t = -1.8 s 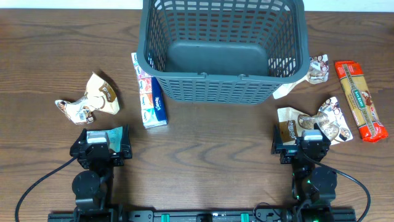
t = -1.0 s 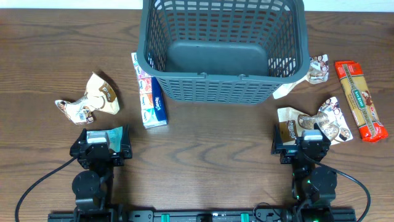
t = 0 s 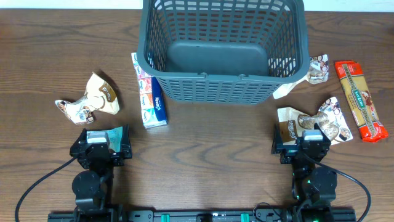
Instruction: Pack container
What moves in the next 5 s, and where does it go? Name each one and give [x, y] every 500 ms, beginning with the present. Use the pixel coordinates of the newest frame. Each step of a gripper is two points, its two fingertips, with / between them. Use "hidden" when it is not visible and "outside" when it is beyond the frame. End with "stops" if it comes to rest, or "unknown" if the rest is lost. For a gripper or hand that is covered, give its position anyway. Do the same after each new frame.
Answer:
robot's right gripper: [279, 126]/[312, 125] [316, 115]/[352, 128] [318, 117]/[361, 124] [330, 93]/[374, 98] [345, 61]/[378, 90] [333, 53]/[364, 81] [356, 63]/[372, 95] [329, 82]/[346, 107] [326, 91]/[342, 116] [322, 98]/[338, 126] [318, 99]/[332, 126]

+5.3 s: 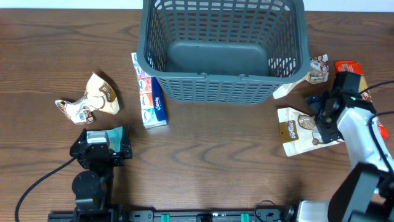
beige and brown snack pouch: [314, 128] [314, 128] [311, 131] [310, 133] [311, 138] [318, 132] [341, 81] [327, 22] [245, 37] [247, 53] [244, 60]
robot's right gripper: [313, 107]/[325, 134] [313, 110]/[324, 137] [311, 120]/[321, 146] [310, 123]/[321, 149] [317, 136]/[318, 138] [316, 138]/[316, 139] [371, 59]/[372, 60] outside [239, 38]/[240, 39] [247, 66]/[247, 66] [246, 75]/[246, 75]

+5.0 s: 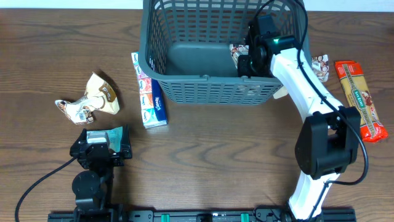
beige and brown snack pouch: [244, 60] [241, 61] [237, 61] stops
beige and brown snack pouch: [298, 75] [298, 75] [298, 75] [298, 75] [298, 75] [298, 75] [298, 75] [298, 75] [297, 76] [297, 76] [317, 50]
robot's right gripper: [246, 75]/[246, 75] [234, 79]/[259, 79] [235, 24]/[268, 24] outside/[361, 19] [335, 15]/[349, 46] [308, 38]/[318, 65] [305, 57]/[316, 81] [297, 64]/[309, 86] [291, 67]/[304, 88] [296, 79]/[296, 79] [309, 63]/[310, 64]

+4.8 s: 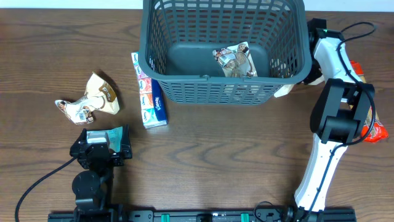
beige and brown snack pouch: [297, 75] [347, 12] [287, 7] [267, 25] [247, 42] [238, 54] [243, 56] [247, 58] stops
robot's right gripper: [297, 79]/[298, 80] outside outside [245, 29]/[246, 29] [240, 51]/[241, 51] [226, 56]/[250, 57] [223, 44]/[251, 45] outside [373, 3]/outside [370, 26]/outside [363, 18]/outside

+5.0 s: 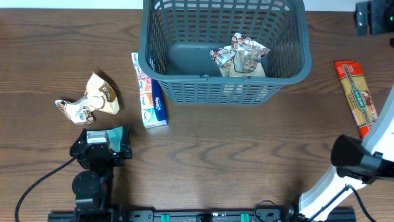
orange spaghetti packet: [361, 101] [361, 101] [361, 101] [361, 101] [361, 101] [361, 101] [361, 101] [361, 101] [360, 97] [349, 83] [320, 52]
robot's right gripper: [363, 18]/outside [389, 68]/outside [367, 91]/outside [358, 92]/[390, 91] [348, 99]/[377, 99] [348, 101]/[376, 102] [346, 104]/[373, 105] [350, 107]/[377, 109] [362, 104]/[363, 104] [345, 86]/[346, 86] [370, 7]/[371, 7]

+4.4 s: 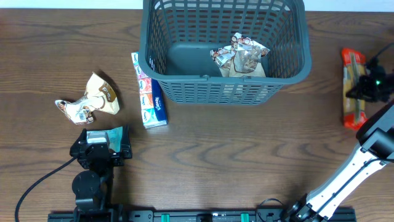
orange spaghetti packet: [355, 89] [326, 58] [297, 27] [269, 6] [248, 27] [239, 49] [231, 63] [228, 66] stops
robot's right gripper: [352, 94]/[353, 94] [358, 26]/[358, 26] outside outside [246, 25]/[247, 24] [245, 64]/[246, 63] [238, 74]/[251, 59] [236, 36]/[256, 16] outside outside [392, 53]/outside

